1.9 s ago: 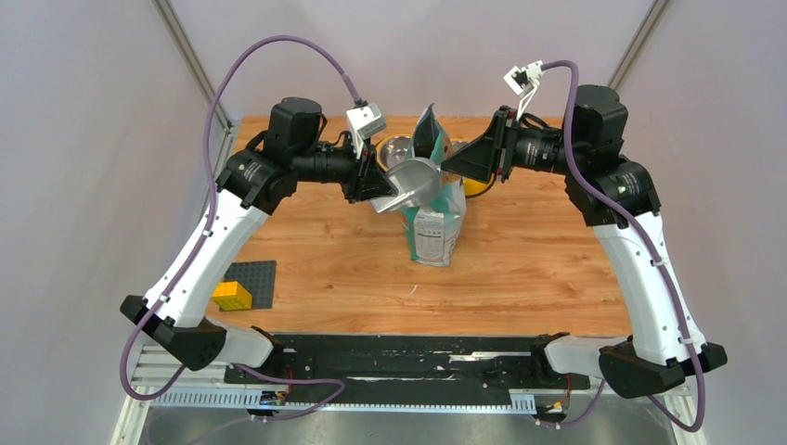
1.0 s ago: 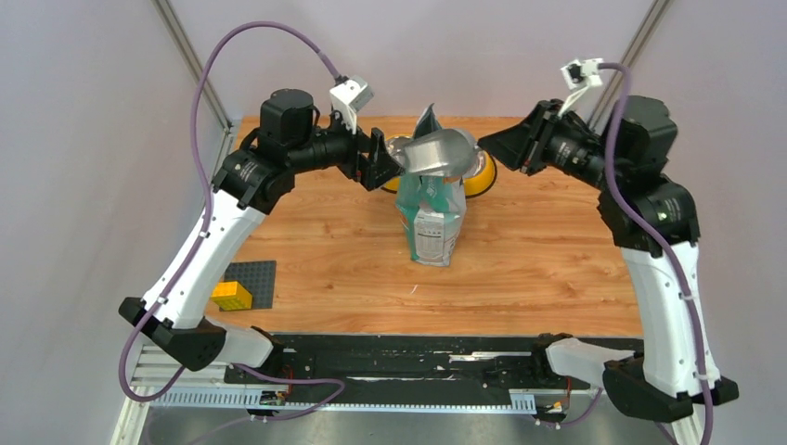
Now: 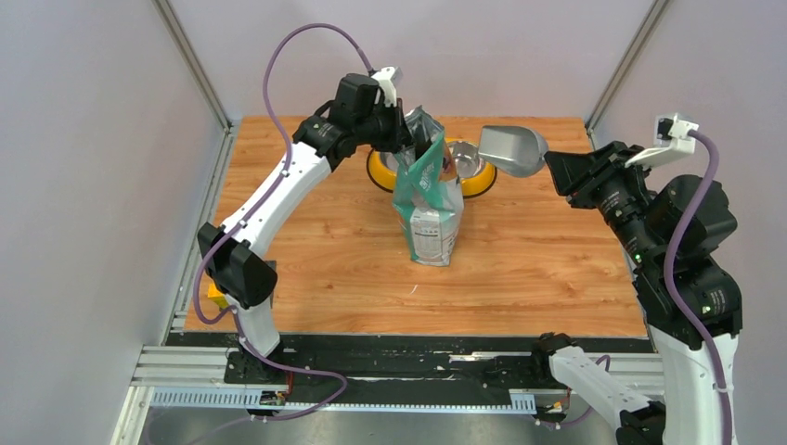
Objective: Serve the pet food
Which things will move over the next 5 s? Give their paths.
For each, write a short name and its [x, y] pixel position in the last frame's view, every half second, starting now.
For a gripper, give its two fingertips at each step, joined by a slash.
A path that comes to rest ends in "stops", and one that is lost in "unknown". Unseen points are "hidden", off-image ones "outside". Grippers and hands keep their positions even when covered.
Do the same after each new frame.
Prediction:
green pet food bag: [428, 194] [405, 195] [355, 193] [334, 191] [314, 189] [350, 207] [378, 222] [378, 217] [353, 217] [336, 214] [346, 216]
metal scoop: [518, 151] [505, 162] [476, 187] [458, 200] [440, 214] [451, 214] [467, 232] [468, 229] [446, 229] [448, 211] [440, 204]
robot's left gripper: [414, 142]/[414, 142] [361, 152]/[361, 152] [321, 150]/[321, 150] [308, 147]/[308, 147] [304, 140]/[304, 140] [381, 165]/[381, 165] [426, 198]/[426, 198] [420, 184]/[420, 184] [375, 189]/[375, 189] [378, 182]/[378, 182] [395, 198]/[395, 198]
robot's right gripper: [547, 152]/[554, 153] [531, 160]/[538, 162] [501, 180]/[507, 182] [487, 185]/[493, 187] [462, 202]/[467, 205] [471, 204]/[477, 207] [487, 221]/[492, 225] [490, 219]/[495, 222] [470, 220]/[474, 224] [481, 198]/[485, 201] [471, 195]/[475, 199]

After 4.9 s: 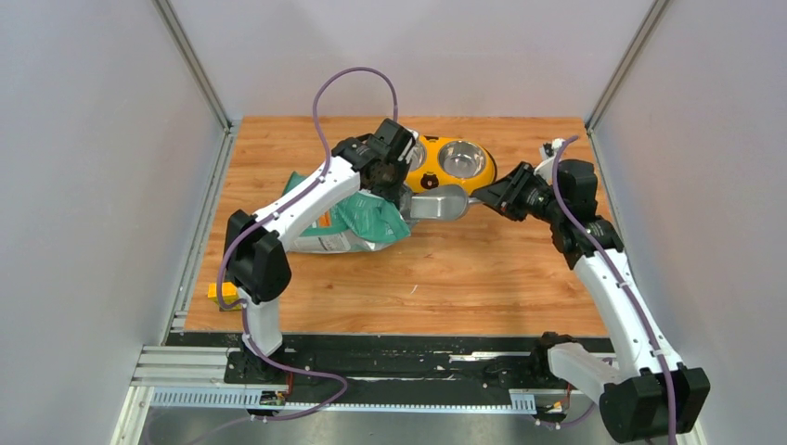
metal scoop: [443, 203] [419, 211] [396, 219] [387, 224] [391, 220] [402, 213] [414, 214] [425, 213] [442, 211] [440, 206] [431, 202]
robot's right gripper: [473, 193]/[477, 196] [446, 203]/[450, 207] [416, 212]/[420, 215] [408, 219]/[411, 223] [404, 220]/[406, 224] [437, 209]/[438, 214] [443, 207]/[444, 211] [451, 205]/[454, 209] [477, 204]/[478, 208] [477, 202]/[478, 206] [450, 191]/[453, 194]

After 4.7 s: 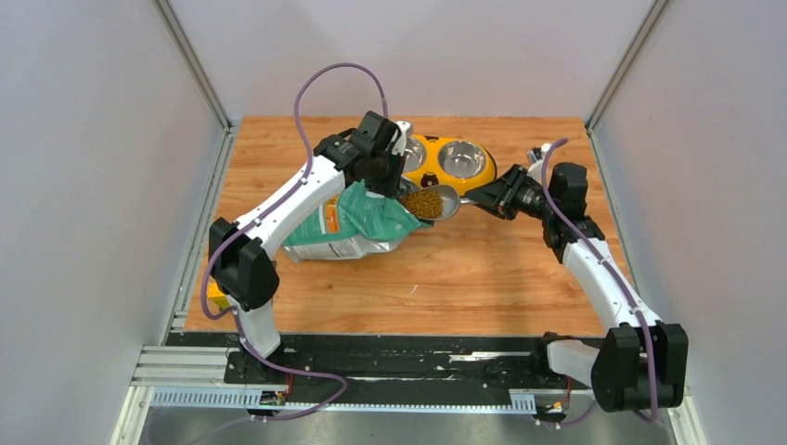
green pet food bag: [352, 221] [348, 220] [339, 215] [336, 213] [335, 213] [337, 212] [341, 212] stops
metal scoop: [435, 203] [427, 200] [426, 193] [428, 184] [452, 170] [475, 160] [489, 155] [495, 152] [488, 148] stops
robot's left gripper: [400, 195]/[400, 195] [396, 190]/[396, 190] [379, 181]/[379, 181] [371, 177]/[371, 177] [364, 175]/[364, 175] [368, 180]/[368, 180] [372, 179]/[372, 179] [384, 178]/[384, 178] stops
robot's right gripper: [465, 194]/[467, 197] [455, 190]/[458, 193] [457, 189]/[458, 193] [465, 178]/[464, 183] [489, 167]/[487, 171] [515, 165]/[514, 170] [522, 151]/[523, 156] [522, 153]/[524, 158] [511, 142]/[515, 146] [507, 137]/[511, 141] [492, 139]/[498, 141]

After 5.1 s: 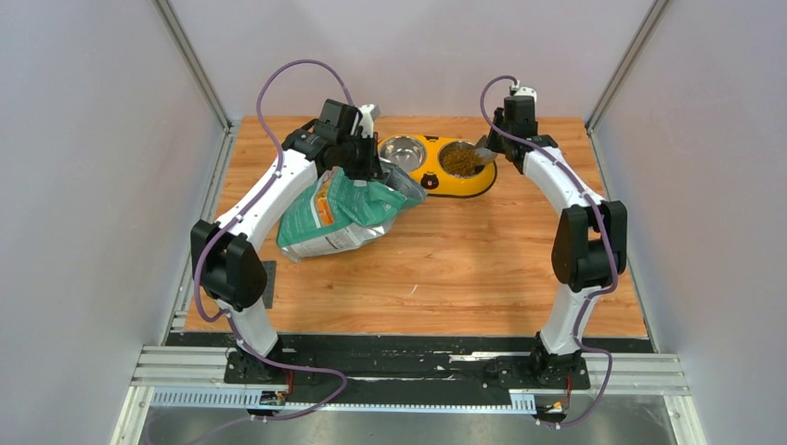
metal scoop: [483, 151] [499, 132] [476, 149] [456, 176] [438, 193] [411, 200] [386, 197] [380, 196] [393, 191] [407, 186] [421, 180]
robot's left gripper: [383, 178]/[383, 178] [382, 178]/[382, 178] [383, 178]/[383, 178] [386, 178]/[386, 178] [388, 178]/[388, 178] [388, 181]/[388, 181] [385, 180]/[385, 180] [381, 176]/[381, 176] [370, 168]/[370, 168] stops
robot's right gripper: [492, 140]/[499, 141] [504, 122]/[512, 124] [512, 129]/[518, 132] [486, 175]/[490, 178] [470, 184]/[474, 186] [426, 189]/[431, 191] [389, 200]/[394, 202] [389, 199]/[392, 202] [422, 178]/[425, 181] [449, 174]/[451, 177] [463, 175]/[464, 179]

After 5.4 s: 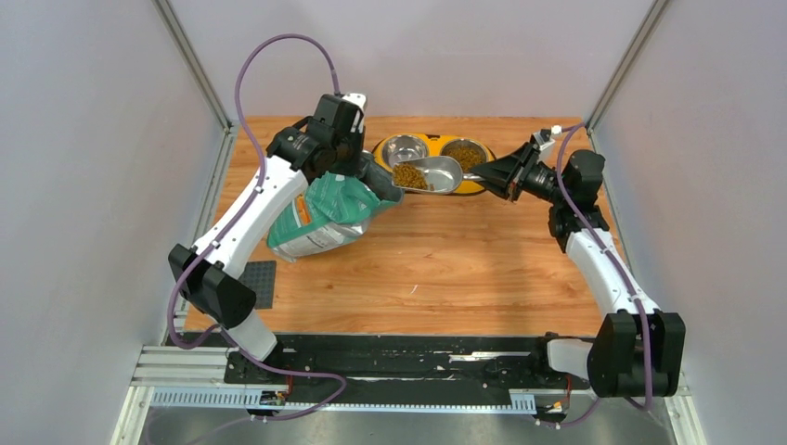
green pet food bag: [331, 210] [326, 207] [326, 207] [328, 207] [328, 207] [329, 207] [331, 208] [339, 214] [351, 224] [358, 225] [362, 225]
metal scoop: [433, 176] [445, 156] [448, 144] [432, 141] [421, 144] [433, 139] [461, 127] [477, 151] [463, 200] [449, 217] [409, 226]
robot's left gripper: [354, 166]/[354, 166] [338, 160]/[338, 160] [340, 161]/[340, 161] [348, 163]/[348, 163] [350, 164]/[350, 164] [349, 165]/[349, 165] [352, 166]/[352, 166] [376, 184]/[376, 184] [397, 201]/[397, 201] [410, 204]/[410, 204] [409, 203]/[409, 203]
robot's right gripper: [471, 168]/[470, 172] [482, 151]/[482, 156] [478, 137]/[478, 142] [462, 129]/[464, 133] [438, 133]/[443, 136] [423, 135]/[430, 134] [450, 106]/[458, 106] [508, 164]/[513, 167] [494, 195]/[498, 198] [482, 210]/[485, 213] [435, 217]/[439, 220]

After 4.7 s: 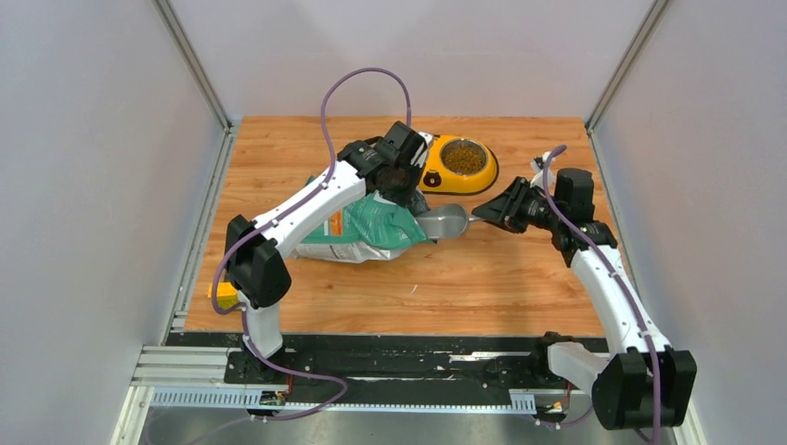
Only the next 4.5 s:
green pet food bag: [360, 225] [362, 225] [359, 224] [353, 221] [346, 219] [342, 217] [338, 216] [335, 214] [330, 211] [324, 206]
metal scoop: [444, 222] [404, 224] [393, 218] [389, 212] [394, 209] [404, 205] [409, 195] [414, 184] [419, 173] [424, 161]
robot's left gripper: [410, 204]/[410, 204] [408, 201]/[408, 201] [404, 198]/[404, 198] [393, 187]/[393, 187] [385, 183]/[385, 183] [379, 178]/[379, 178] [377, 176]/[377, 176] [363, 167]/[363, 167] [340, 159]/[340, 159] [324, 157]/[324, 157]
robot's right gripper: [472, 212]/[476, 215] [425, 218]/[430, 220] [399, 218]/[403, 220] [397, 212]/[400, 214] [419, 206]/[422, 209] [446, 193]/[449, 195] [450, 192]/[453, 195] [452, 179]/[454, 182] [458, 163]/[460, 166] [464, 147]/[464, 152]

